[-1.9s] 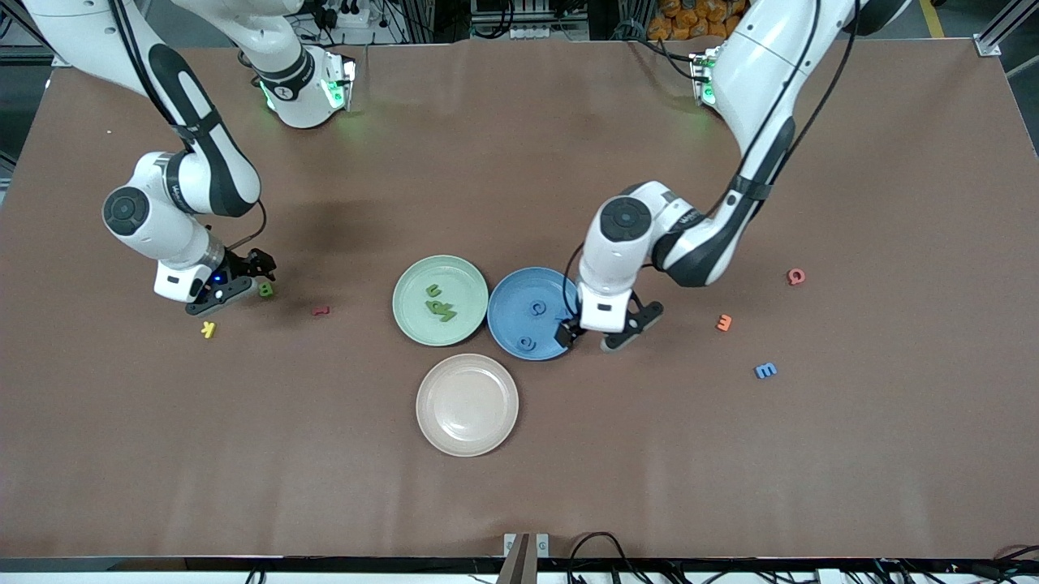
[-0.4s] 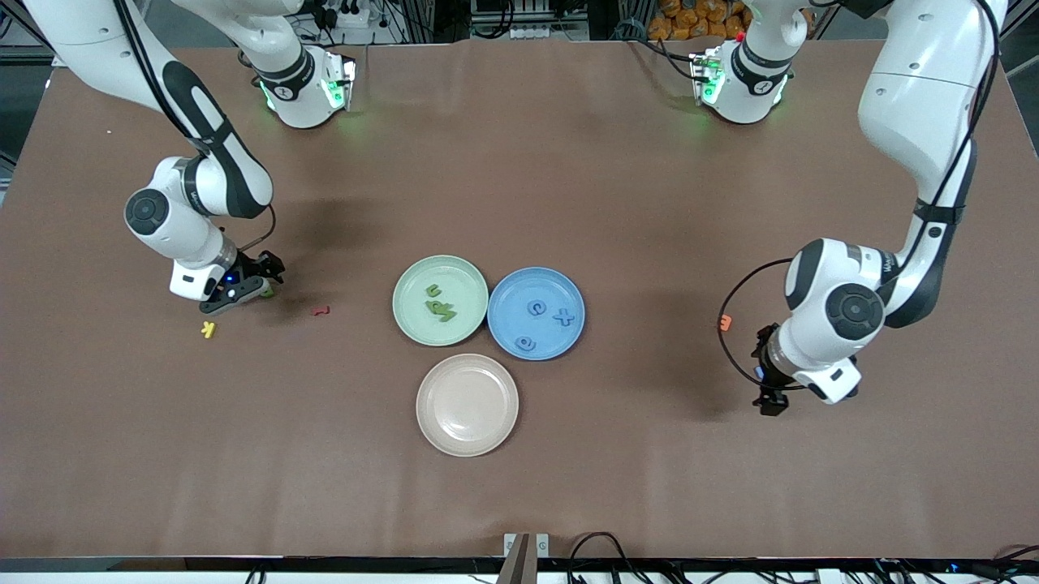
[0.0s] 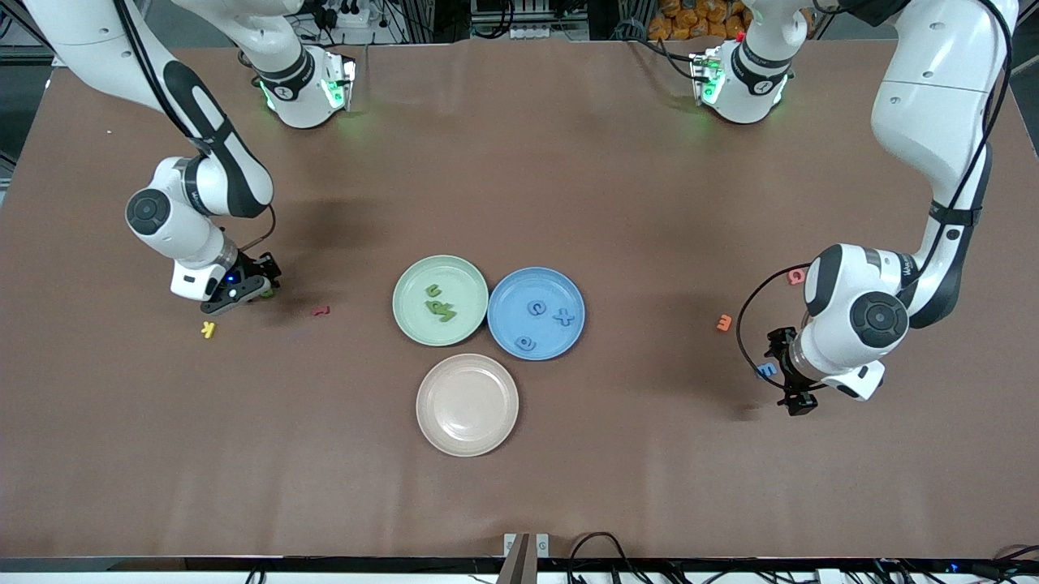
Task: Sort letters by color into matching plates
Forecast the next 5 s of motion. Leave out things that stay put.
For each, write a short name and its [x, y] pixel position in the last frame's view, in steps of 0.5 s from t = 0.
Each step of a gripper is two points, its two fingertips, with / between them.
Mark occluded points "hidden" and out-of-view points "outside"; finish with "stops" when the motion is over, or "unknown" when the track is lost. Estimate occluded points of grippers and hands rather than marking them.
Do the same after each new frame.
green letter B: [266, 290] [266, 290] [266, 290] hidden hidden hidden hidden hidden [432, 298] stops
blue letter E: [765, 370] [765, 370] [765, 370] [765, 370] [765, 370] [771, 376] [774, 385] [761, 387] [732, 388] hidden hidden
robot's left gripper: [783, 403]/[770, 358] [779, 398]/[760, 356] [781, 396]/[759, 356] [781, 395]/[760, 355] [781, 398]/[759, 358] [777, 392]/[765, 372] [777, 392]/[769, 381] [766, 395]/[758, 384] [737, 395]/[730, 383] [676, 383]/[671, 371] [621, 363]/[619, 351]
robot's right gripper: [249, 297]/[276, 284] [255, 297]/[271, 288] [257, 297]/[268, 292] [252, 303]/[263, 298] [275, 308]/[288, 305] [321, 301]/[333, 300] [377, 288]/[390, 288] [418, 290]/[431, 291] [398, 292]/[434, 294] [329, 316]/[374, 314] [236, 348]/[283, 340]

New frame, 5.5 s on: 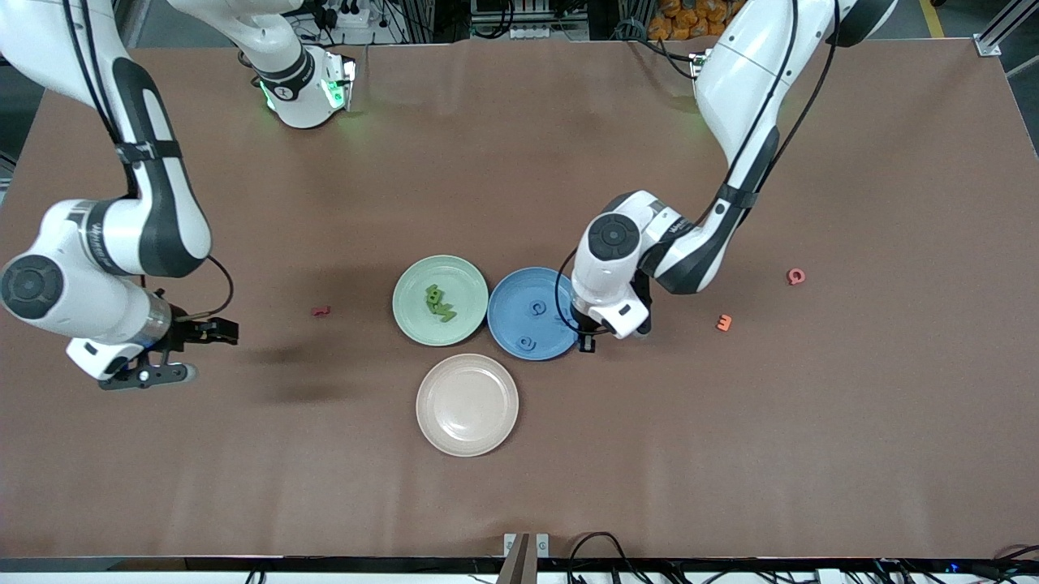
robot's left gripper: [581, 342]/[581, 330] [543, 323]/[545, 312] [521, 308]/[524, 297] [517, 320]/[532, 288] [552, 331]/[580, 298] [619, 335]/[657, 307] [719, 326]/[769, 310] [763, 315]/[816, 304] [821, 283]/[879, 267] [842, 247]/[900, 223] [843, 252]/[896, 227]
robot's right gripper: [182, 346]/[232, 340] [123, 300]/[178, 296] [88, 242]/[147, 244] [76, 199]/[141, 201] [73, 208]/[138, 211] [68, 210]/[134, 216] [58, 214]/[125, 221] stops

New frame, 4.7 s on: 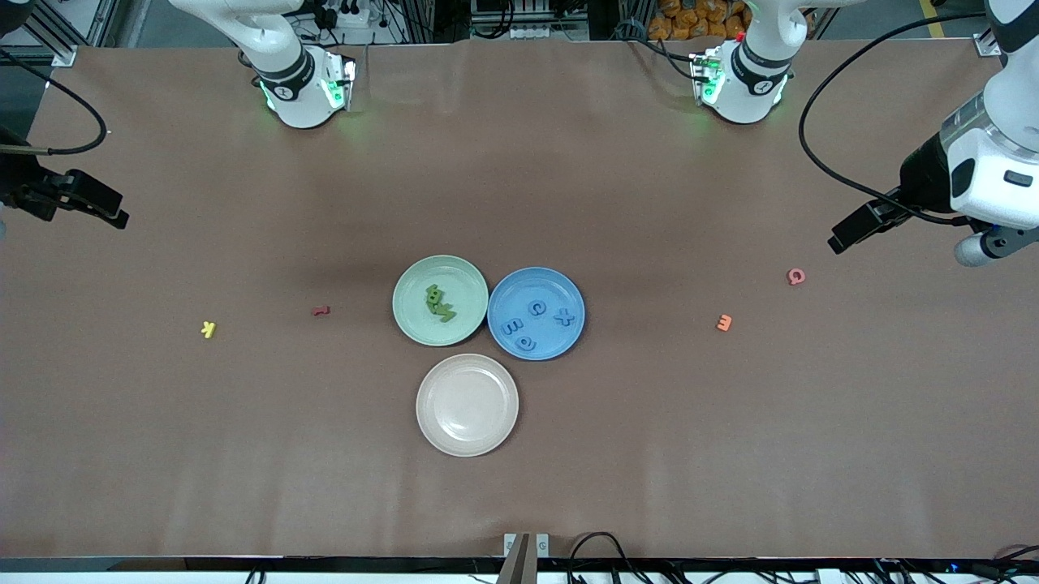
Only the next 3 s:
robot's left gripper: [835, 248]/[888, 222] [863, 241]/[928, 236] [888, 207]/[959, 213] [890, 192]/[962, 199] [902, 202]/[977, 208] [897, 194]/[971, 202] [891, 196]/[963, 203]

